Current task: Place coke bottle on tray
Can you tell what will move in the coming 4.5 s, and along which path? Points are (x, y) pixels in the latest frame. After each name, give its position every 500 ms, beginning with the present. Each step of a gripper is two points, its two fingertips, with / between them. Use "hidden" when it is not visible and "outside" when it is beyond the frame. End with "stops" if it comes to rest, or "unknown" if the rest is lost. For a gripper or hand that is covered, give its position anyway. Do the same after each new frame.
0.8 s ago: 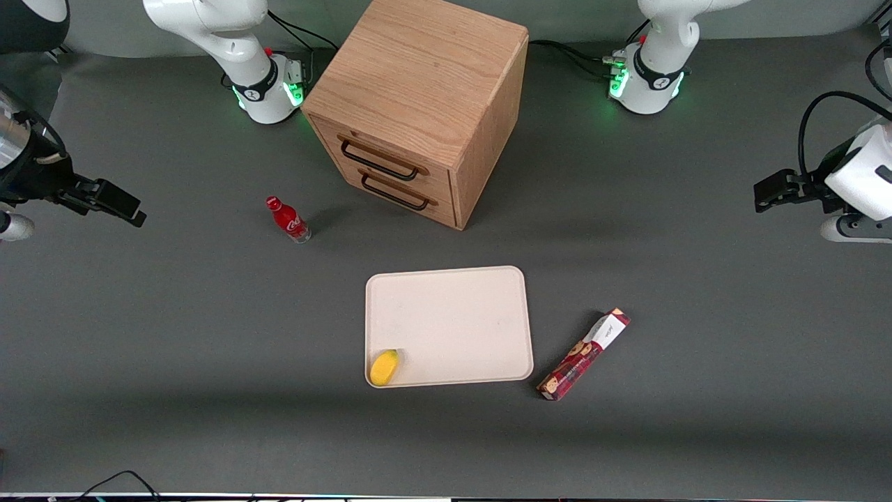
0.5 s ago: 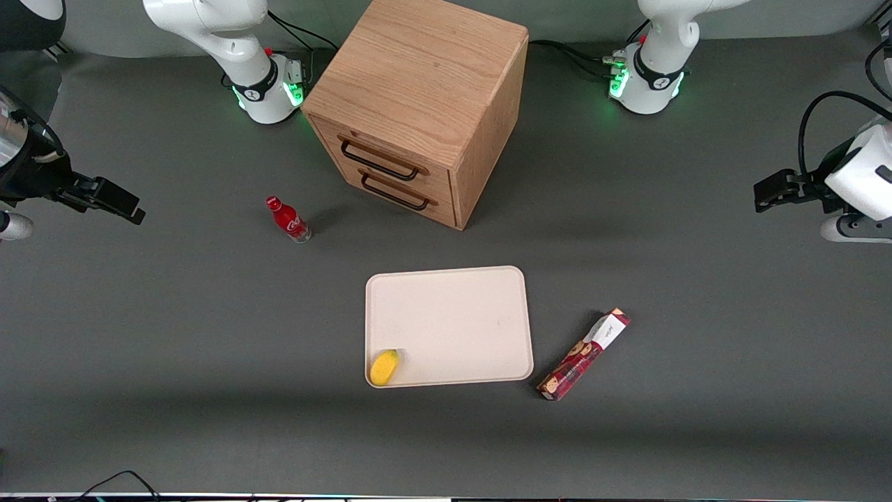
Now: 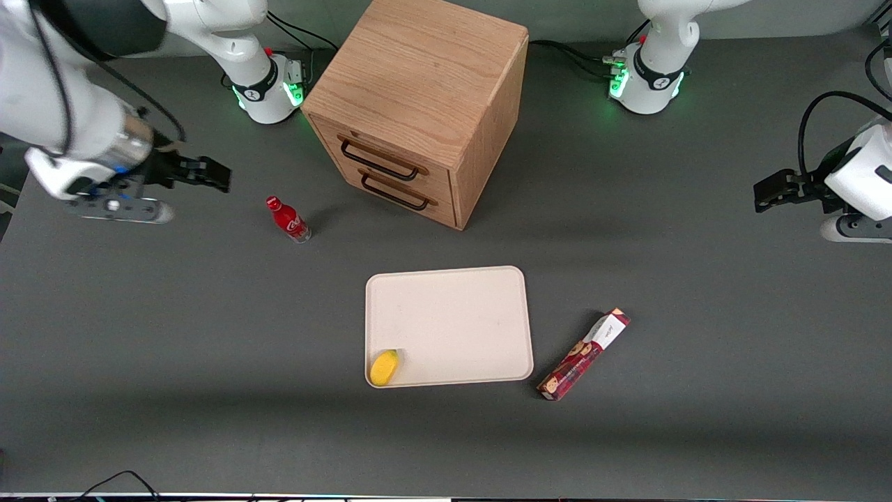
red coke bottle: (288, 220) (288, 220) (288, 220) (288, 220) (277, 221) (259, 225) (291, 244) (376, 296) (392, 310) (392, 310)
left gripper: (227, 187)/(229, 173) (279, 198)/(280, 187) (282, 201)/(285, 190) (285, 204)/(290, 193) (273, 205)/(279, 193) (248, 205)/(255, 194) (277, 232)/(284, 219) (380, 291)/(389, 280) (396, 301)/(406, 289) (360, 291)/(366, 275)

